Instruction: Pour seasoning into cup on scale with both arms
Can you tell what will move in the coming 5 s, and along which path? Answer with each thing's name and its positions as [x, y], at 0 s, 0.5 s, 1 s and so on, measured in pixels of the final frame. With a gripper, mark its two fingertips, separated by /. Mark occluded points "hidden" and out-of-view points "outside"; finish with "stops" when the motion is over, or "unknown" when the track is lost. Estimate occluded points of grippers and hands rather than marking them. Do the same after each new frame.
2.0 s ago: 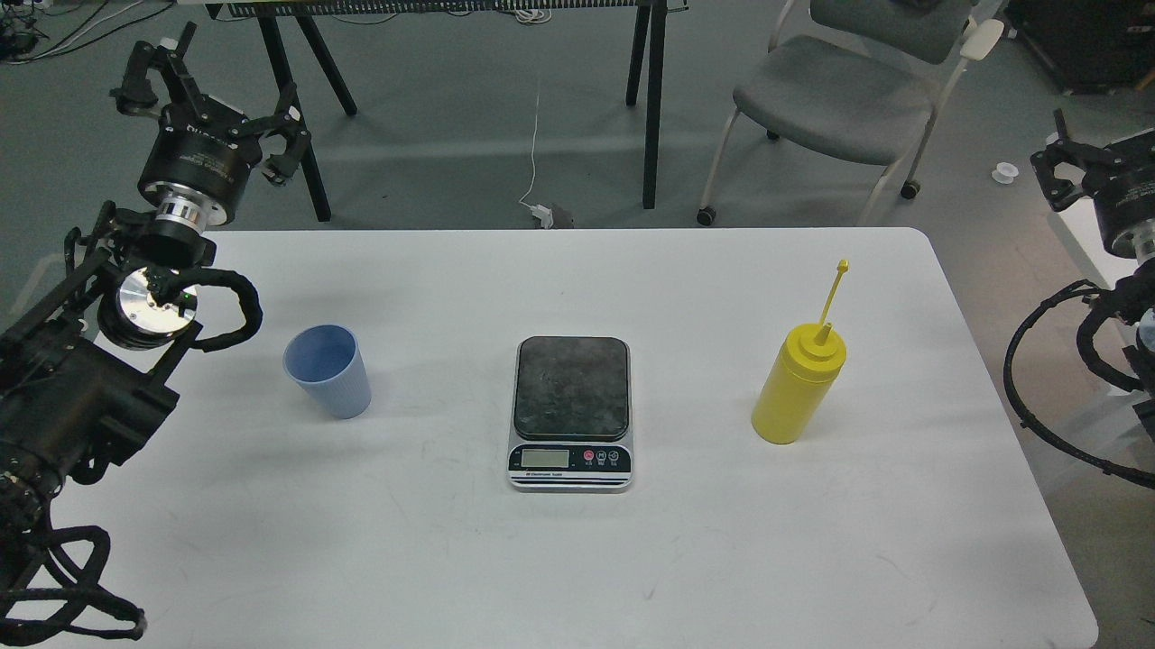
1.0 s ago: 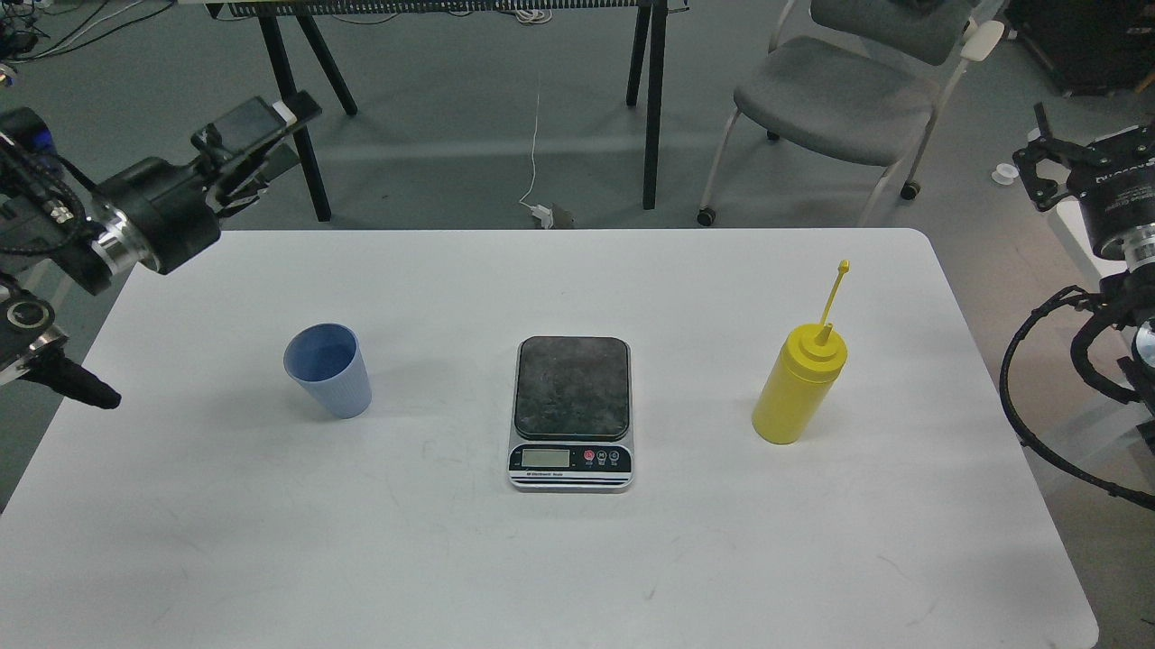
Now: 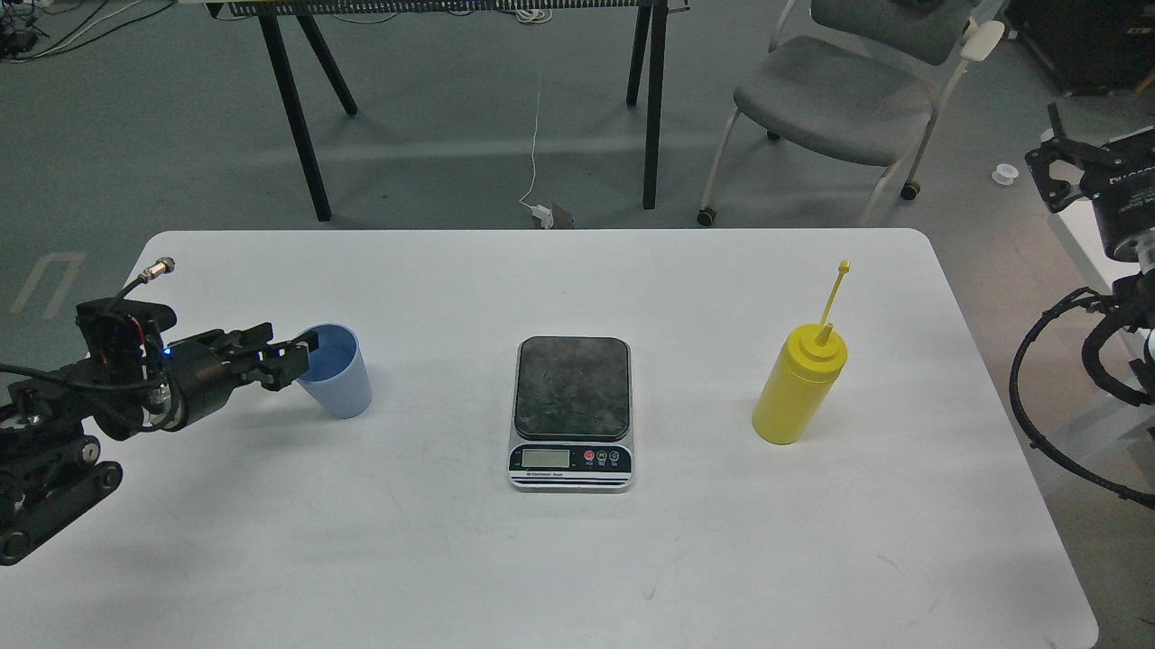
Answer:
blue plastic cup: [328, 371] [343, 353] [501, 305] [579, 355] stops
robot's left gripper: [306, 340]/[289, 336] [316, 333]/[316, 333] [456, 264]/[456, 264] [568, 321]/[567, 321] [582, 335]/[567, 321] [586, 274]/[538, 249] outside/[464, 47] outside outside outside outside
robot's right gripper: outside/[1062, 103] outside/[1082, 98] outside/[1119, 108] outside outside outside [1115, 332]/[1013, 362] [962, 397]/[876, 408] [857, 399]/[782, 418] [833, 403]/[759, 419] [842, 389]/[771, 400]

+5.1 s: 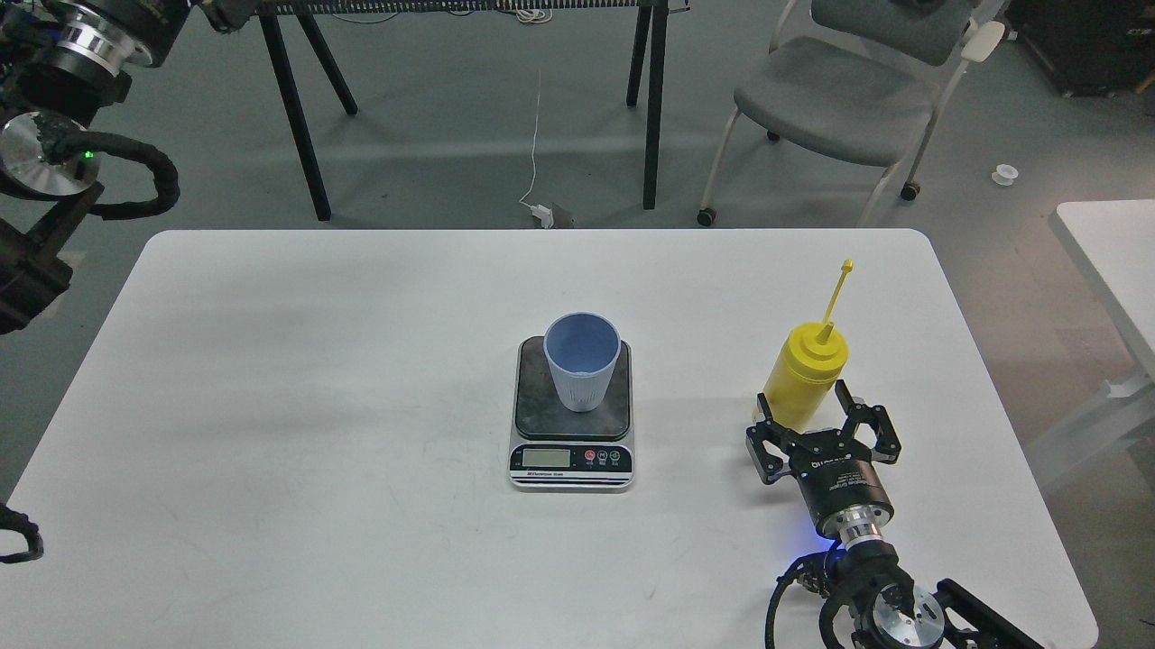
yellow squeeze bottle: [801, 380] [803, 377] [748, 323] [662, 248] [585, 185] [576, 201] [599, 184] [764, 111] [828, 195] [814, 303] [807, 367]
robot's right gripper: [838, 384]/[767, 396] [819, 341]/[782, 346] [857, 203]/[820, 219] [647, 121]/[646, 145] [524, 218]/[544, 212] [527, 241]/[547, 226] [552, 212]/[572, 199] [710, 97]/[711, 118] [836, 136]/[806, 160] [822, 251]/[787, 260] [817, 329]/[779, 337]

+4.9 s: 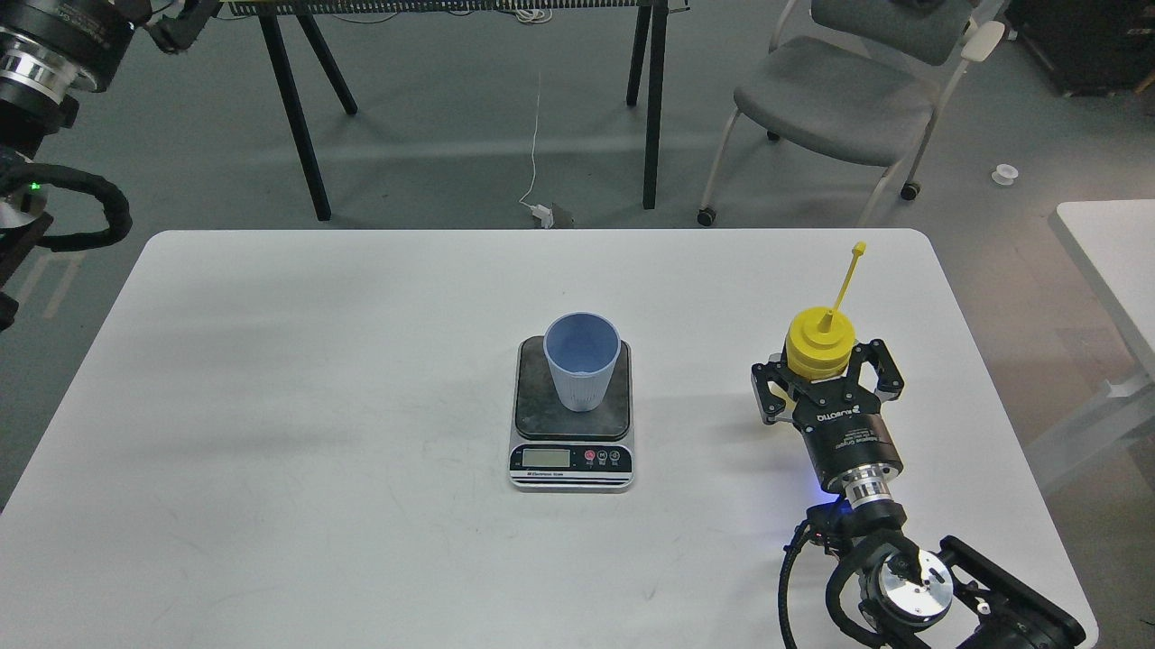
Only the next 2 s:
yellow squeeze bottle: [810, 364] [793, 378] [781, 390] [788, 406] [804, 421]
robot's right gripper: [823, 322]/[787, 329] [815, 334]/[765, 344] [809, 345]/[747, 361] [824, 382]/[748, 399] [882, 439]/[802, 460]

